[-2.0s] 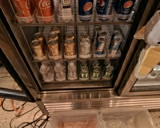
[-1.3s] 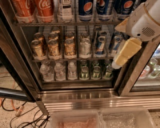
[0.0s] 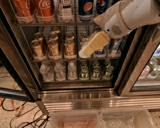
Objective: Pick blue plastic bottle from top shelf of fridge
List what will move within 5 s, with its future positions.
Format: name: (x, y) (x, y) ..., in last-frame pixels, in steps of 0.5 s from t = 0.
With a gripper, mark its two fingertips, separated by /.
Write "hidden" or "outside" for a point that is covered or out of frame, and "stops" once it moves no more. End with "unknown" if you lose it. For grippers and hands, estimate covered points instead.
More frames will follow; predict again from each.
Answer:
robot gripper with yellow fingers: (81, 55)/(94, 20) (69, 49)/(90, 16) (62, 44)/(86, 12) (56, 42)/(83, 10) (51, 42)/(80, 10) (42, 41)/(75, 10) (37, 41)/(72, 12) (39, 40)/(73, 14) (39, 37)/(73, 14) (37, 33)/(70, 11) (37, 30)/(70, 10)

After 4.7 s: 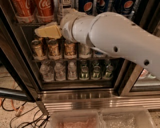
robot gripper with yellow fingers: (36, 31)/(69, 10) (38, 29)/(70, 10) (43, 26)/(73, 9) (48, 23)/(76, 8) (50, 18)/(75, 5) (49, 15)/(74, 4) (52, 14)/(74, 4) (53, 13)/(75, 4) (53, 12)/(75, 3) (54, 9)/(75, 2) (55, 7)/(74, 1)

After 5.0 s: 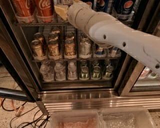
Teas' Tea plastic bottle: (65, 9) (65, 9) (65, 9) (65, 9) (64, 9) (64, 7) (63, 5) (62, 5) (62, 6) (62, 7) (63, 8)
robot gripper with yellow fingers: (55, 7)/(74, 1) (56, 7)/(74, 1) (56, 7)/(73, 1) (56, 7)/(73, 1) (56, 7)/(72, 0) (55, 3)/(72, 0) (54, 0)/(71, 0) (52, 0)/(69, 0) (51, 0)/(69, 0) (52, 1)/(70, 0) (52, 3)/(71, 0)

